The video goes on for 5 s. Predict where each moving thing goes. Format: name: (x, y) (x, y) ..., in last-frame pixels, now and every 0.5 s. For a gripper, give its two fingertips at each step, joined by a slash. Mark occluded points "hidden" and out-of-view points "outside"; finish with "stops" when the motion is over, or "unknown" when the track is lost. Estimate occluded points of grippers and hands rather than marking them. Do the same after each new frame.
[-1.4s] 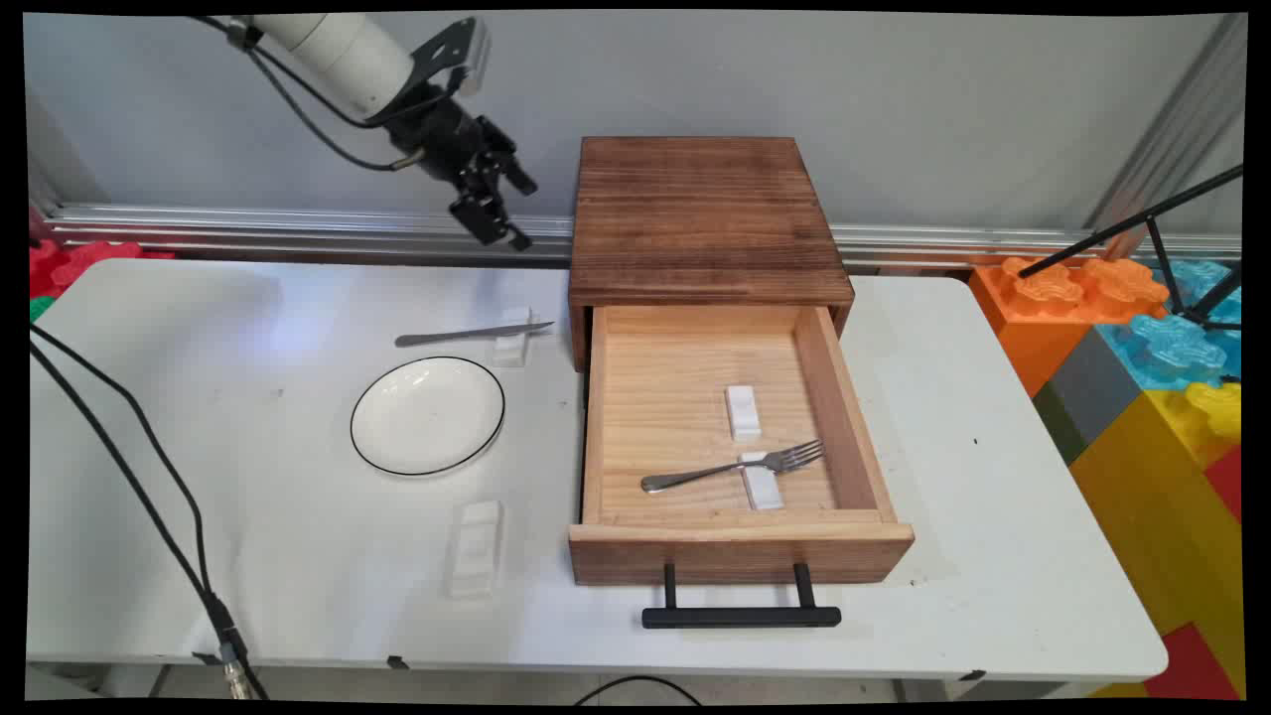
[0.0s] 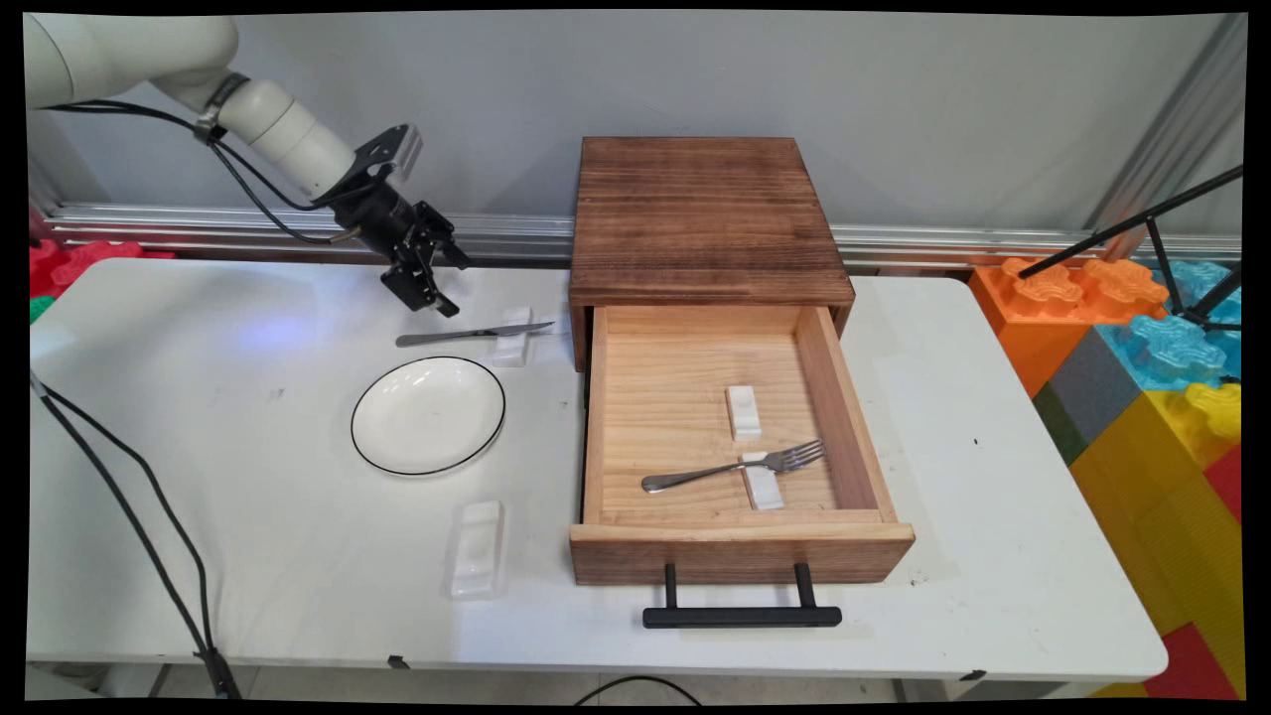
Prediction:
silver table knife: (475, 334) (475, 334) (475, 334) (475, 334) (475, 334) (475, 334) (475, 334) (468, 324) (458, 301) (455, 272) (469, 240)
black robot gripper: (451, 312)/(465, 264) (441, 325)/(458, 278) (443, 335)/(460, 288) (451, 345)/(467, 298) (456, 349)/(472, 303) (464, 342)/(474, 317) (465, 338)/(471, 326) (458, 330)/(464, 320) (446, 308)/(452, 297) (443, 280)/(449, 268) (453, 250)/(459, 236)

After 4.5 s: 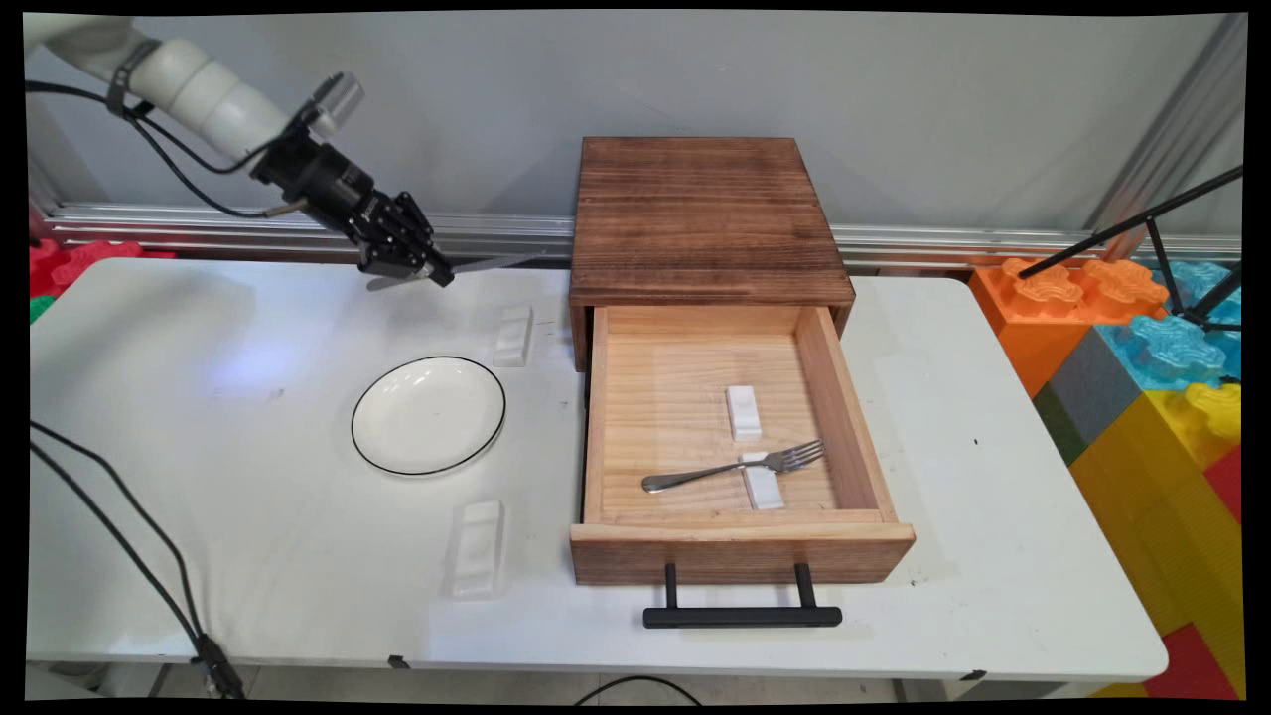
silver table knife: (455, 270) (472, 241) (524, 254) (584, 269) (642, 285) (685, 305) (710, 333) (718, 360) (721, 379) (723, 388) (725, 396)
black robot gripper: (443, 278)/(449, 266) (456, 251)/(462, 237) (508, 264)/(514, 250) (571, 281)/(577, 267) (630, 297)/(635, 282) (676, 316)/(680, 301) (702, 343)/(706, 329) (711, 369)/(715, 355) (713, 387)/(717, 373) (716, 396)/(720, 382) (717, 404)/(721, 390)

